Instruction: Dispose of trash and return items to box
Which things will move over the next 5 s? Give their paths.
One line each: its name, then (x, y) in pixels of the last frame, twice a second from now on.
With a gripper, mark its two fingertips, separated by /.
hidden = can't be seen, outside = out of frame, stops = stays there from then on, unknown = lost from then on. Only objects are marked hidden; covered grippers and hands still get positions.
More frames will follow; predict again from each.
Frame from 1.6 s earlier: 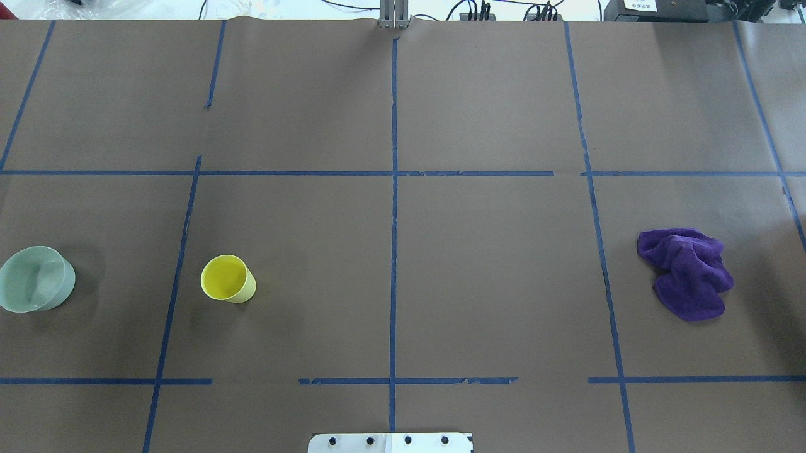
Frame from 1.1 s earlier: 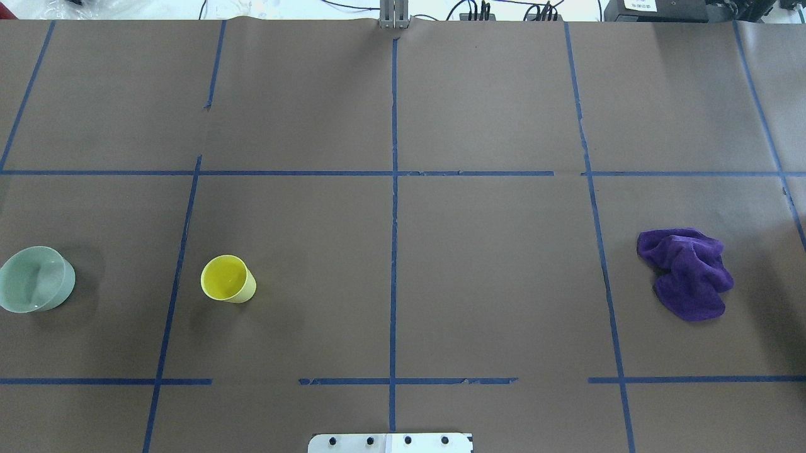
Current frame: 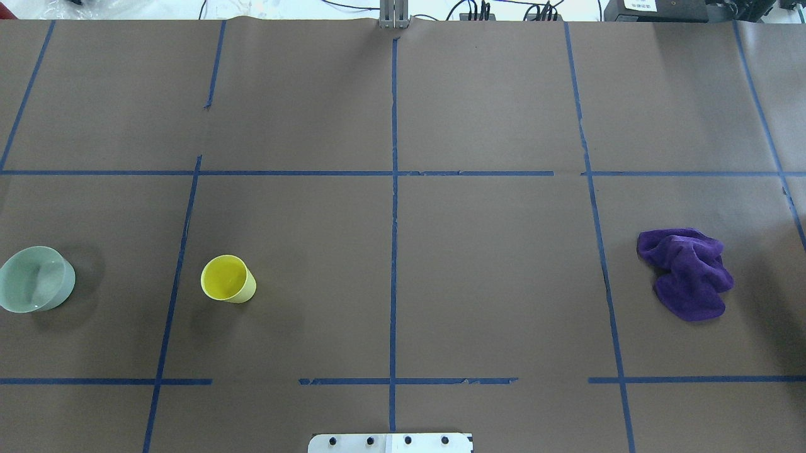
robot's left gripper: outside (66, 204)/(103, 217) (175, 256)/(218, 258) (179, 265)/(225, 265) (200, 269)/(243, 270) (225, 278)/(233, 279) (171, 227)/(173, 227) outside outside outside outside
robot's right gripper: outside outside outside outside (803, 205)/outside (796, 207)/outside (789, 208)/outside (767, 213)/(805, 205) (743, 213)/(782, 209) (728, 216)/(769, 214) (721, 216)/(764, 217)

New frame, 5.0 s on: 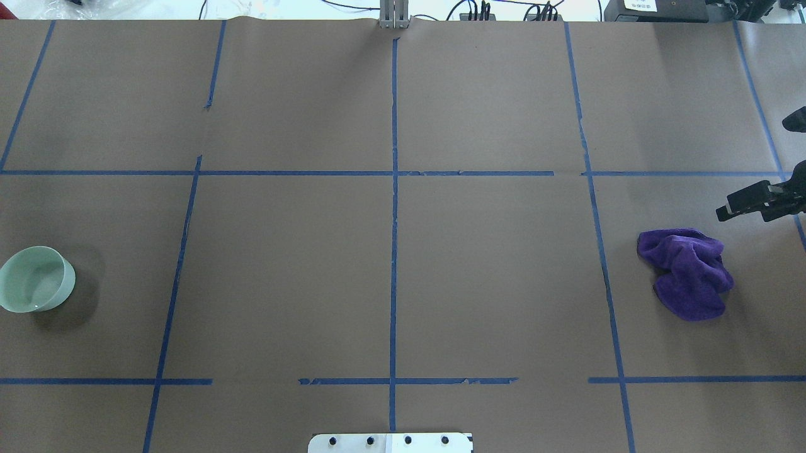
purple cloth: (686, 273) (686, 273) (686, 273) (686, 273) (692, 271) (725, 249) (786, 201) hidden hidden hidden hidden
robot's left gripper: outside outside outside outside outside outside outside outside/(35, 228) (9, 250)/(54, 253) (40, 269)/(84, 272) (55, 279)/(99, 282)
robot's right gripper: (721, 217)/(763, 217) (702, 231)/(747, 232) (666, 255)/(713, 256) (667, 268)/(711, 267) (690, 274)/(699, 274) (738, 243)/(740, 243) outside outside outside outside outside

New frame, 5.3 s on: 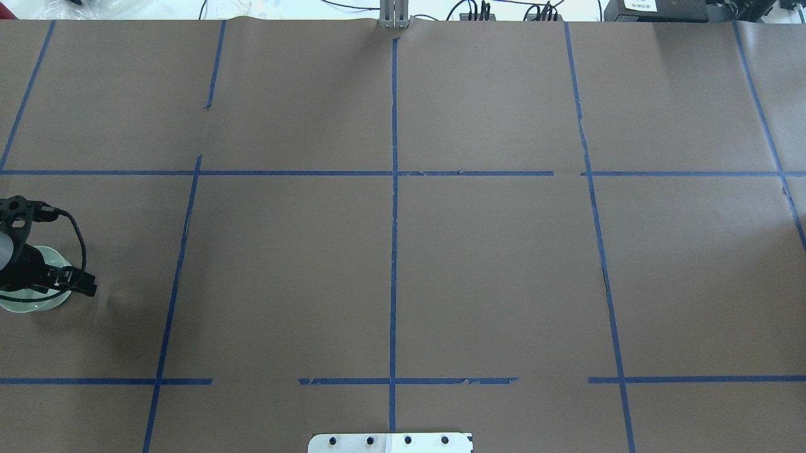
pale green bowl: (35, 279) (38, 280) (49, 280) (19, 230) hidden hidden hidden hidden hidden hidden hidden
robot's left gripper: (59, 285)/(102, 289) (78, 292)/(100, 294) (93, 283)/(100, 283) (62, 236)/(64, 237) outside outside outside outside outside outside outside

